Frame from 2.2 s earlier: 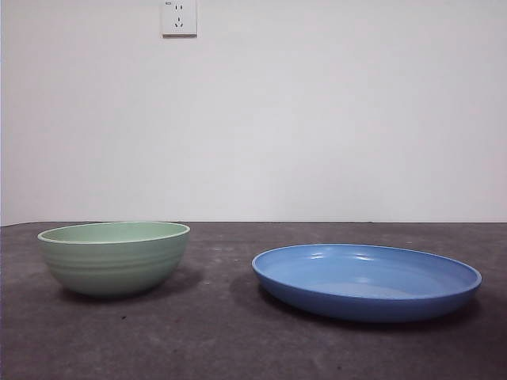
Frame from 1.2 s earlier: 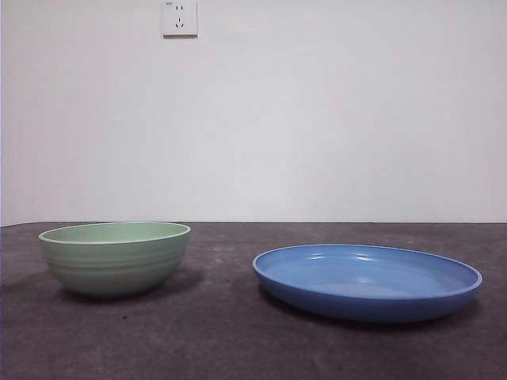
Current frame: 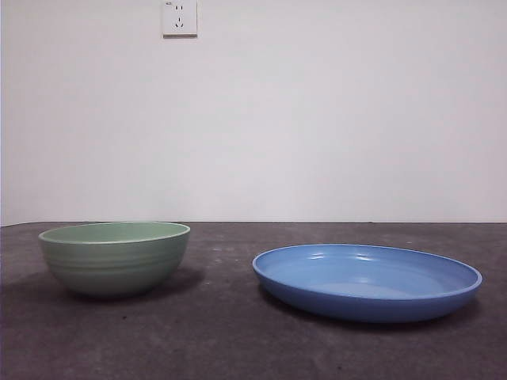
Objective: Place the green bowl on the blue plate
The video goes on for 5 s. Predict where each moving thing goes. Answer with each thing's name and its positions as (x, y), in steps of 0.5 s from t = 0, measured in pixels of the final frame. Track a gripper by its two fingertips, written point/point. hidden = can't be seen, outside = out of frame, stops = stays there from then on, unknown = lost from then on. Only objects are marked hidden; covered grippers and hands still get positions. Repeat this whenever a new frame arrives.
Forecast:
green bowl: (114, 260) (114, 260) (114, 260) (114, 260) (114, 260) (114, 260) (114, 260) (109, 260) (141, 225) (209, 177) (310, 202)
left gripper: outside outside outside outside (8, 158)/(80, 136) (19, 233)/(100, 217) (30, 259)/(84, 247) (42, 256)/(66, 251) (83, 215)/(93, 213) (153, 164)/(161, 162) (248, 190)/(256, 189)

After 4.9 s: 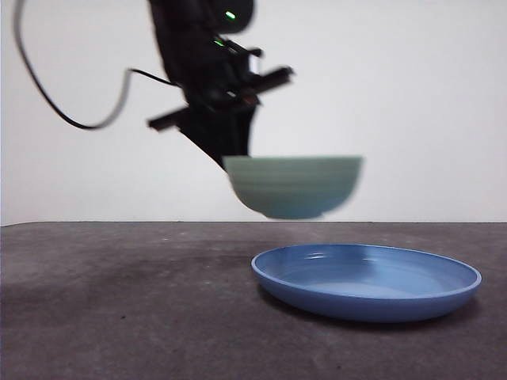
green bowl: (293, 188) (349, 237) (364, 252) (365, 256) stops
left gripper: (231, 176)/(239, 174) (283, 224)/(291, 222) (280, 218)/(312, 211) (256, 188)/(327, 172) outside outside outside outside outside outside outside
right gripper: outside outside outside outside outside outside outside outside outside (449, 87)/(505, 118) (447, 195)/(501, 223)

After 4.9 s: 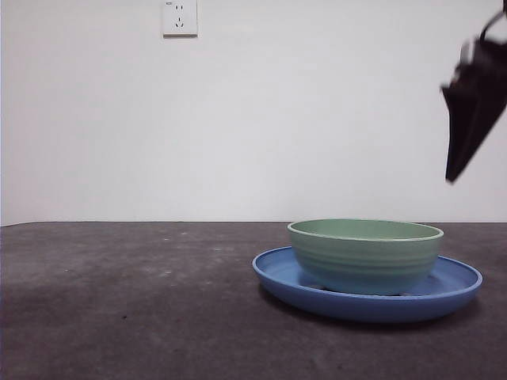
green bowl: (365, 257) (365, 257) (365, 258) (335, 246) (257, 215) (227, 235) (227, 256) stops
blue plate: (367, 283) (367, 283) (367, 283) (335, 272) (253, 241) (222, 261) (223, 282) stops
right gripper: (450, 182)/(505, 211) (437, 245)/(479, 269) (439, 272)/(456, 277) (413, 268)/(420, 270) (338, 240)/(343, 242) (304, 248)/(321, 254) (315, 208)/(354, 231) (396, 28)/(468, 77) outside outside outside

